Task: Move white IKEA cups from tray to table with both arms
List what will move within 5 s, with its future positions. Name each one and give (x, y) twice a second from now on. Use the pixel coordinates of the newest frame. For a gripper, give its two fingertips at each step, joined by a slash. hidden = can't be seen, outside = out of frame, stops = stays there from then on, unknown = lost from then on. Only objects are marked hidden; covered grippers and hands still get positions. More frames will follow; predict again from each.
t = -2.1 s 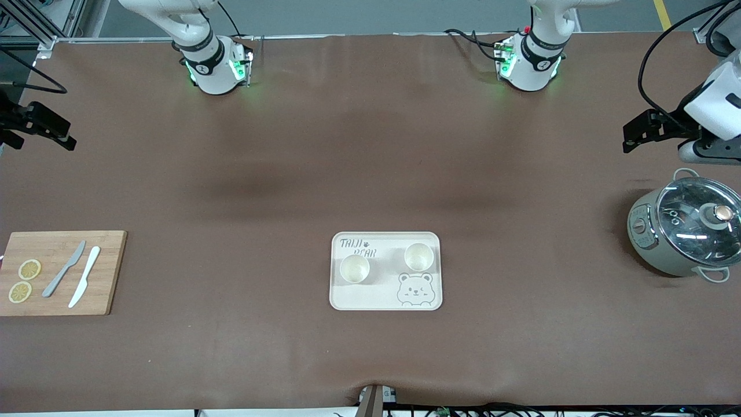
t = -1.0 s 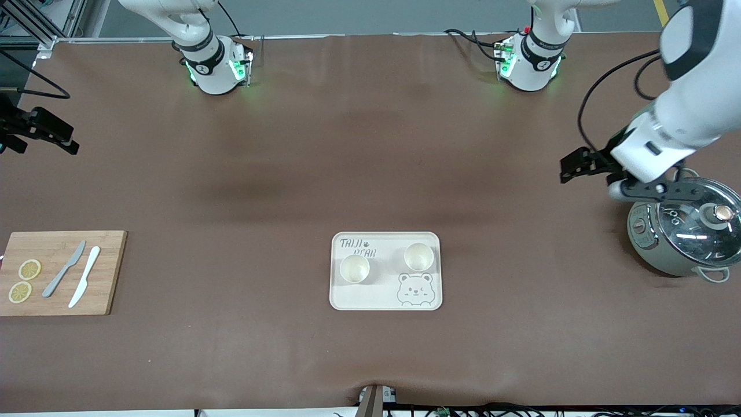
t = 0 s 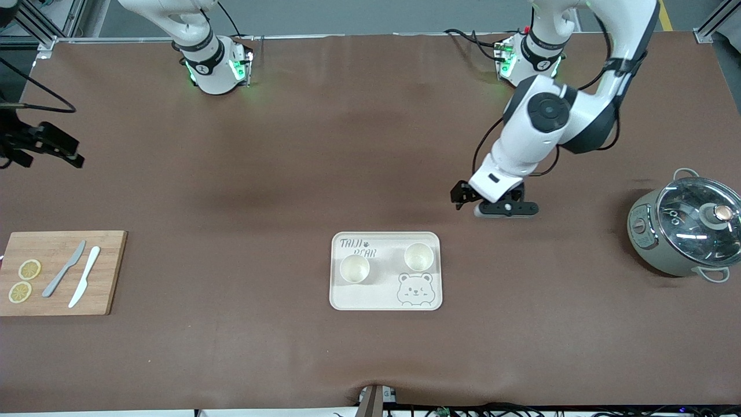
white cup: (354, 269) (354, 269) (354, 269) (354, 269) (354, 269) (354, 269) (354, 269) (354, 269) (354, 269) (354, 269) (306, 262)
white cup: (419, 257) (419, 257) (419, 257) (419, 257) (419, 257) (419, 257) (419, 257) (419, 257) (421, 257) (433, 255) (473, 240)
robot's left gripper: (459, 207)/(493, 207) (441, 223)/(474, 224) (434, 237)/(467, 237) (431, 250)/(464, 250) (426, 262)/(458, 259) (422, 262)/(454, 260) (417, 259)/(449, 256) (424, 260)/(439, 256) (431, 260)/(432, 259) (443, 257)/(444, 256) (481, 241)/(482, 240)
robot's right gripper: (33, 163)/(81, 163) (120, 200)/(162, 200) (202, 244)/(241, 246) (268, 248)/(304, 247) (304, 248)/(338, 247) (310, 261)/(343, 261) (320, 265)/(351, 264) (325, 265)/(356, 264) (327, 265)/(357, 264) (338, 266)/(348, 266) (343, 267)/(344, 267)

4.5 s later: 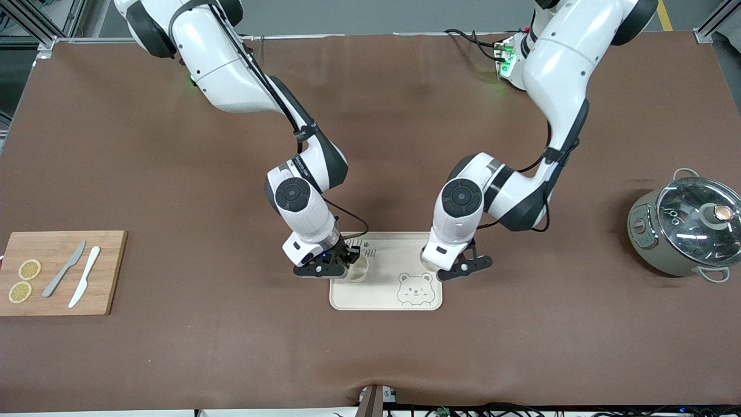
white cup: (354, 269) (303, 262) (252, 255) (209, 251) (196, 257) (190, 261) (195, 264) stops
white cup: (434, 255) (476, 239) (517, 224) (552, 211) (564, 207) (570, 205) (566, 208) (564, 211) stops
robot's left gripper: (445, 256)/(446, 256) (484, 239)/(485, 239) (530, 222)/(532, 222) (559, 216)/(561, 216) (568, 210)/(569, 210) (580, 210)/(581, 210) (578, 213)/(579, 213) (570, 216)/(571, 217) (566, 216)/(582, 219) (562, 214)/(592, 219) (565, 209)/(597, 213)
robot's right gripper: (339, 266)/(347, 266) (342, 268)/(343, 268) (281, 269)/(283, 269) (177, 254)/(178, 254) (166, 261)/(168, 261) (180, 270)/(182, 270) (185, 272)/(186, 272) (184, 273)/(189, 272) (167, 281)/(195, 272) (99, 268)/(138, 255) (24, 218)/(74, 215)

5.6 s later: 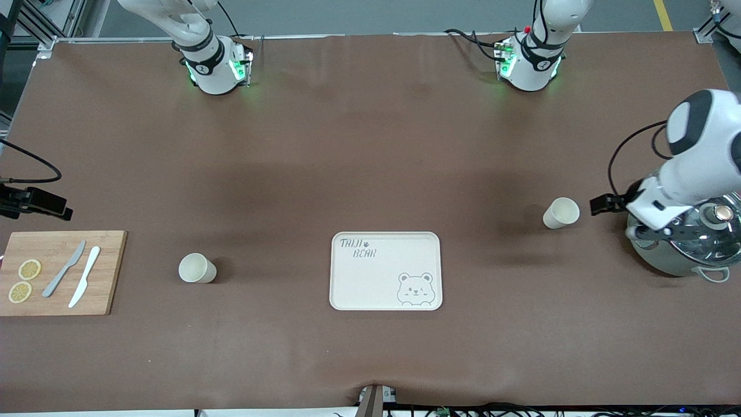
robot's left gripper: (595, 212)/(632, 212) (631, 218)/(670, 214) (629, 217)/(670, 214) (608, 221)/(650, 215) (604, 191)/(650, 186) (625, 132)/(675, 134) (622, 115)/(673, 120) (630, 127)/(680, 130) (631, 154)/(680, 157) (649, 165)/(702, 170) (661, 167)/(714, 172)
robot's right gripper: (20, 214)/(69, 216) (20, 214)/(68, 216) (20, 215)/(68, 217) (19, 216)/(67, 218) (18, 216)/(66, 218) (14, 221)/(63, 223) (13, 222)/(62, 224) stops

